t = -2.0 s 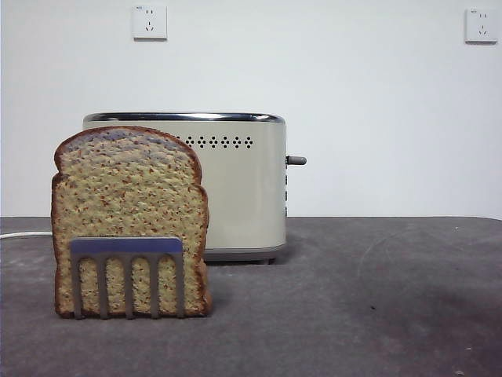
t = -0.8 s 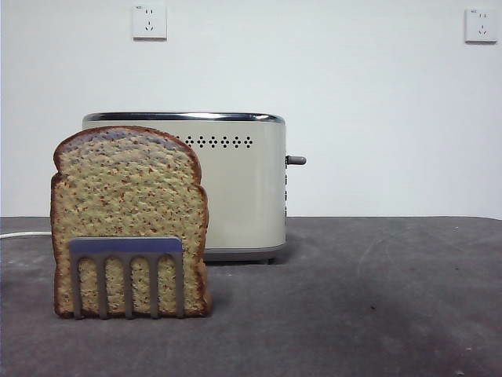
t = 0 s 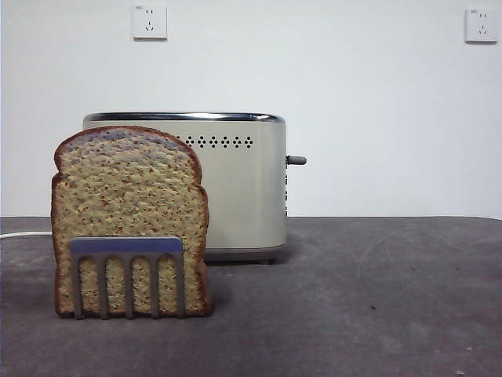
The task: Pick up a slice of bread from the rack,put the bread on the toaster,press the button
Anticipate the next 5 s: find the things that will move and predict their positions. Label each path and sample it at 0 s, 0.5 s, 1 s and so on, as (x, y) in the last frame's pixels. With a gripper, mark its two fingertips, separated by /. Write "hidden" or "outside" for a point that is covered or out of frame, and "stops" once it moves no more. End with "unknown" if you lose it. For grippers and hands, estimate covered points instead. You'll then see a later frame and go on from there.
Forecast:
slice of bread: (130, 223) (130, 223) (130, 223) (130, 223) (144, 158) (171, 31) (168, 51) (173, 67) (182, 97) (186, 120) (188, 127)
left gripper: outside outside (109, 9)/(118, 54) (134, 147)/(145, 153) (144, 163)/(146, 162) outside (172, 16)/(173, 17) (176, 34)/(177, 35) (187, 65)/(189, 66) (192, 74)/(194, 81) outside
right gripper: outside outside outside outside outside outside outside outside outside (438, 5)/(440, 6) (372, 44)/(373, 45)

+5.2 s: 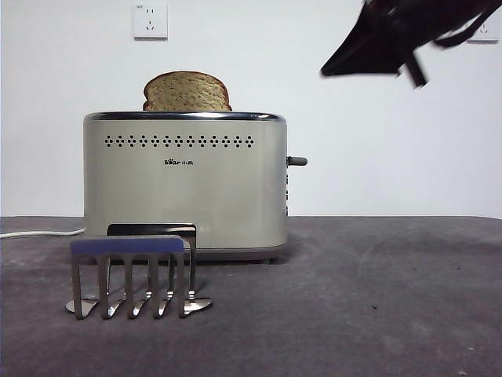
slice of bread: (188, 127) (188, 127) (188, 129) (188, 160) (187, 162) (187, 144) (184, 124) stops
gray toaster lever: (296, 160) (296, 160) (296, 162) (296, 192) (296, 199) (297, 182) (297, 160) stops
right gripper: (322, 72)/(324, 74) (304, 117)/(305, 119) (296, 154)/(298, 155) (292, 184)/(294, 185) (292, 192)/(294, 192) (294, 168)/(295, 169) outside outside outside outside outside

